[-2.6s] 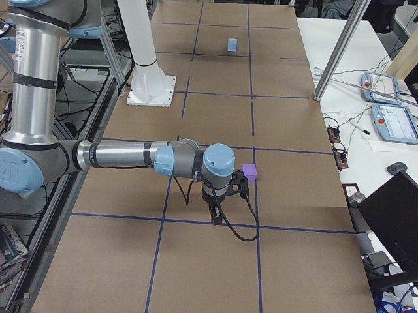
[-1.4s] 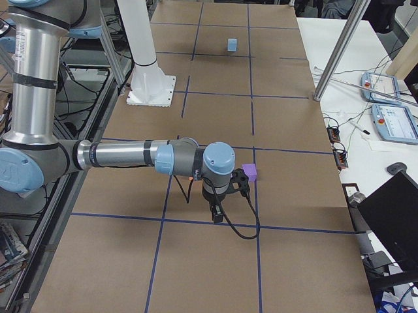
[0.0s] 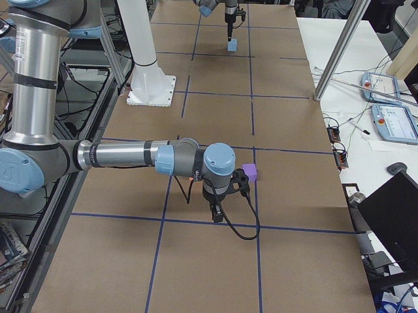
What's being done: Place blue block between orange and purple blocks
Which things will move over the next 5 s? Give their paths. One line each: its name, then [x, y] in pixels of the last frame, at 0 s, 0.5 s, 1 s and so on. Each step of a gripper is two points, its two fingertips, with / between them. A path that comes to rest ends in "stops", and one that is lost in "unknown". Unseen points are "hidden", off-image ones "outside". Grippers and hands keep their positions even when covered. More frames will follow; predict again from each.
light blue block: [232, 45] [232, 45] [233, 49] [234, 56] [233, 66] [228, 81] [225, 88] stops
left gripper: [218, 222]/[216, 217] [218, 223]/[216, 217] [217, 223]/[216, 217] [217, 223]/[216, 217] [217, 223]/[216, 217] [217, 224]/[216, 218] [218, 224]/[216, 218] [220, 219]/[218, 213] [231, 194]/[230, 189] [233, 156]/[232, 152] [231, 114]/[230, 111]
right gripper: [229, 42]/[229, 39] [230, 46]/[230, 42] [231, 52]/[231, 48] [232, 59]/[232, 55] [231, 69]/[231, 64] [226, 84]/[226, 79] [226, 90]/[226, 86] [230, 86]/[230, 83] [239, 60]/[239, 57] outside outside

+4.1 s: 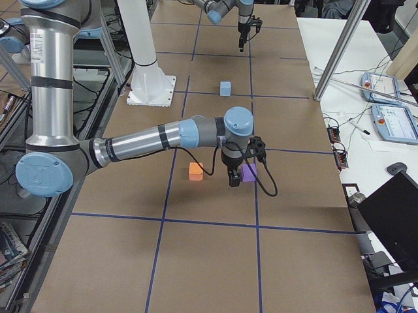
light blue block: [225, 89] [225, 89] [225, 89] [225, 89] [225, 89] [228, 91] [231, 94] [233, 102] [230, 133] [227, 161] [225, 167]
left gripper: [234, 186]/[233, 182] [232, 144]/[232, 141] [230, 102]/[230, 99] [229, 96]/[229, 93] [228, 90]/[228, 87] [230, 92]/[230, 88] [232, 97]/[232, 92] [233, 106]/[233, 100] [230, 137]/[230, 131] [228, 165]/[227, 158] [225, 171]/[225, 164]

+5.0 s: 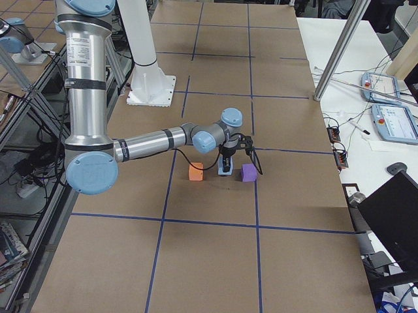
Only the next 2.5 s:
left gripper: [225, 171]/[225, 164] [230, 177]/[230, 171] [236, 182]/[234, 177] [230, 199]/[228, 194] [219, 220]/[218, 214] [213, 232]/[212, 226]

